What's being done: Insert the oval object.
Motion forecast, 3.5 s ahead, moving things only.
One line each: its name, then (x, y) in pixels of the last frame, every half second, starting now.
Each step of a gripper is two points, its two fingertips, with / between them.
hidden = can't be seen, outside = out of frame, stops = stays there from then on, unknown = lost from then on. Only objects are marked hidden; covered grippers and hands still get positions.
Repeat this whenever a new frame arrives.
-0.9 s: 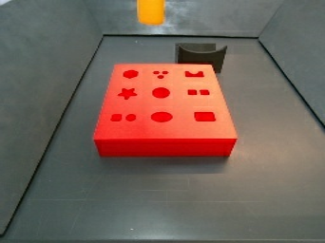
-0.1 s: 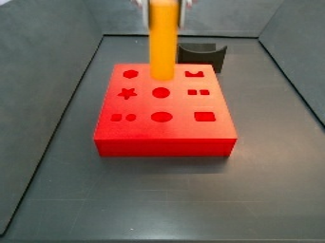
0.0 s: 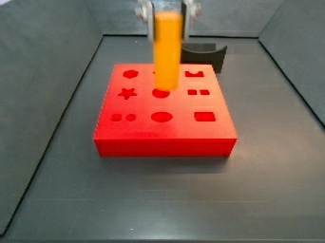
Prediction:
orange oval peg: (167, 51) (171, 74) (167, 82) (165, 87) (164, 92) (162, 97) (162, 108) (161, 116)
gripper: (181, 37)/(152, 39) (184, 60)/(158, 63) (179, 71)/(154, 74) (177, 77)/(153, 80) (176, 81)/(152, 84) (174, 86)/(151, 89) (173, 102)/(151, 105) (171, 107)/(150, 110)

